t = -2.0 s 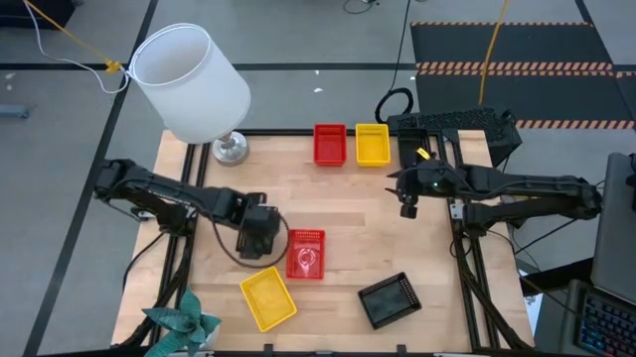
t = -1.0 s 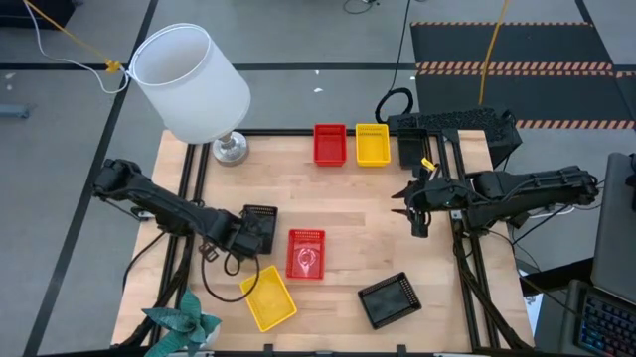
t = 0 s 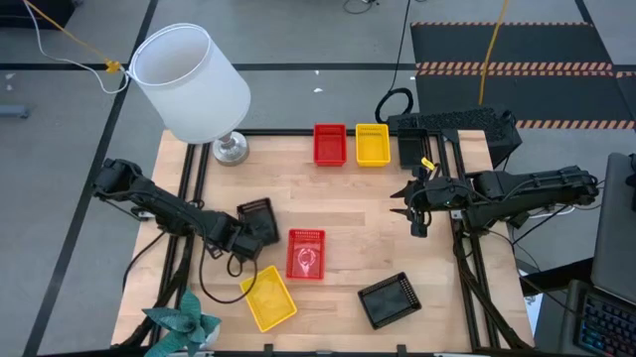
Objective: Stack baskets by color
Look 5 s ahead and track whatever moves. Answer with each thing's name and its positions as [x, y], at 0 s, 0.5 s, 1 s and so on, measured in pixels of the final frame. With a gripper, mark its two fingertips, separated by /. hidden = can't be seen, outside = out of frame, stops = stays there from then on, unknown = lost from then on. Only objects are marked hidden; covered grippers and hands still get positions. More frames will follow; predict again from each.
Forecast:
black plastic basket: [258, 222] [261, 213] [281, 195] [304, 185] [319, 190] [326, 194] [331, 196] [337, 199] stops
robot's left gripper: [245, 233]/[243, 234] [249, 226]/[249, 226] [272, 207]/[272, 208] [298, 198]/[298, 199] [311, 202]/[311, 203] [320, 206]/[320, 207] [328, 211]/[328, 211] stops
robot's right gripper: [391, 209]/[391, 197] [390, 209]/[391, 197] [377, 204]/[378, 193] [361, 220]/[361, 207] [350, 229]/[350, 216] [359, 227]/[358, 213] [357, 228]/[356, 213] [354, 225]/[353, 210] stops

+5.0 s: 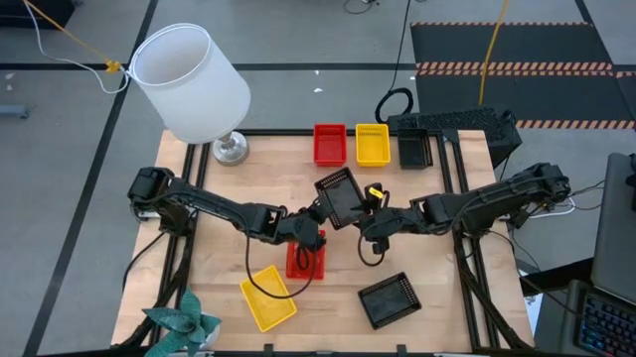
black plastic basket: [341, 198] [343, 195] [350, 189] [367, 179] [391, 166] [411, 153] [413, 148] [414, 144] stops
robot's left gripper: [331, 210]/[330, 211] [331, 209]/[331, 209] [335, 199]/[332, 208] [324, 187]/[327, 202] [314, 187]/[316, 198] [314, 188]/[317, 198] [316, 187]/[319, 197] [316, 187]/[319, 197] [316, 187]/[319, 197] [317, 187]/[319, 197] [322, 185]/[323, 196]
robot's right gripper: [353, 221]/[351, 207] [353, 217]/[352, 213] [353, 214]/[353, 214] [368, 207]/[368, 207] [393, 192]/[393, 191] [415, 175]/[415, 175] [416, 162]/[416, 162] [411, 159]/[411, 159] stops

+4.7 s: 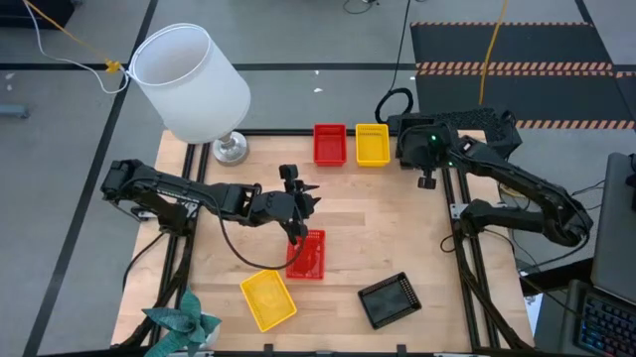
robot's left gripper: [319, 186]/[321, 197] [323, 184]/[324, 195] [325, 187]/[326, 197] [325, 187]/[326, 198] [325, 187]/[326, 198] [325, 187]/[326, 198] [325, 187]/[326, 198] [325, 188]/[326, 198] [325, 188]/[326, 198] [323, 188]/[324, 199] [312, 204]/[314, 215]
robot's right gripper: [412, 158]/[412, 157] [413, 157]/[413, 157] [413, 158]/[413, 158] [413, 160]/[413, 159] [413, 160]/[414, 155] [411, 170]/[411, 167] [412, 176]/[412, 175] [411, 166]/[411, 166] [410, 166]/[410, 166] [401, 170]/[401, 170] [389, 194]/[389, 194]

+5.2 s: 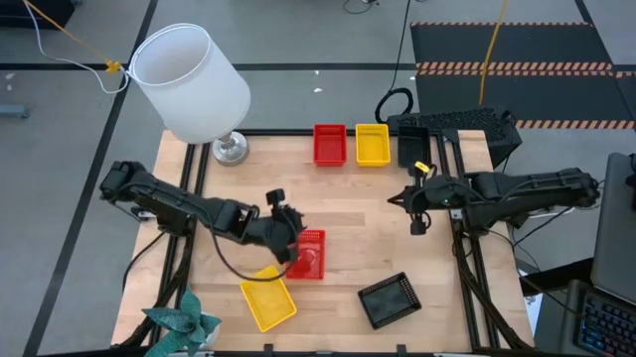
black plastic basket: [390, 300] [390, 300] [390, 300] [390, 300] [390, 300] [390, 300] [390, 300] [388, 294] [384, 275] [376, 252] [366, 225]
robot's left gripper: [304, 217]/[307, 227] [291, 246]/[293, 257] [287, 257]/[289, 268] [309, 272]/[309, 284] [350, 291]/[346, 304] [365, 304]/[357, 315] [366, 304]/[359, 312] [363, 301]/[359, 305] [362, 295]/[362, 296] [352, 261]/[352, 261] [347, 245]/[347, 246]
robot's right gripper: [388, 200]/[388, 200] [388, 207]/[388, 207] [389, 208]/[389, 208] [389, 208]/[389, 208] [394, 209]/[394, 209] [394, 209]/[394, 209] [393, 209]/[393, 209] [393, 209]/[393, 209] [393, 209]/[393, 209] [388, 227]/[387, 223] [382, 243]/[380, 234]

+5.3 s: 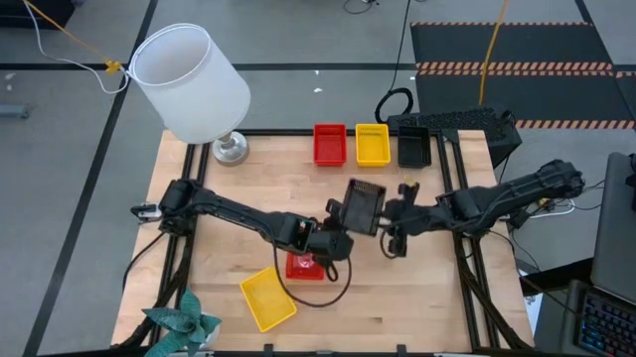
black plastic basket: [362, 207] [358, 190] [357, 182] [358, 182] [356, 179] [354, 177] [354, 177] [355, 178] [366, 169] [400, 142] [412, 130]
robot's left gripper: [347, 228]/[346, 228] [345, 211]/[345, 212] [347, 206]/[347, 207] [347, 205]/[347, 205] [345, 201]/[344, 202] [345, 201]/[345, 201] [345, 201]/[345, 201] [346, 200]/[346, 206] [339, 207]/[340, 222] [295, 198]/[299, 209] [294, 198]/[298, 209]
robot's right gripper: [375, 223]/[376, 215] [378, 181]/[383, 176] [373, 177]/[378, 172] [371, 175]/[376, 172] [375, 175]/[381, 172] [372, 176]/[377, 173] [368, 175]/[372, 172] [371, 173]/[371, 173] [384, 162]/[384, 162] [418, 138]/[419, 138] [430, 124]/[430, 124]

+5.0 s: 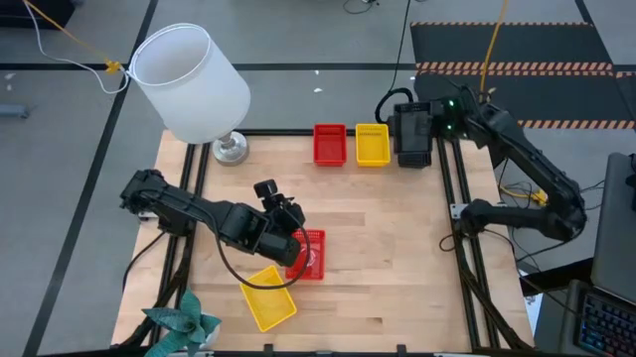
black plastic basket: [412, 130] [413, 133] [412, 136] [413, 138] [413, 141] stops
robot's right gripper: [430, 124]/[430, 124] [429, 127]/[429, 127] [428, 129]/[428, 129] [428, 129]/[428, 129] [428, 132]/[428, 132] [425, 133]/[426, 133] [425, 133]/[426, 133] [426, 133]/[428, 133] [426, 133]/[428, 133] [422, 137]/[427, 137] [422, 138]/[424, 138]

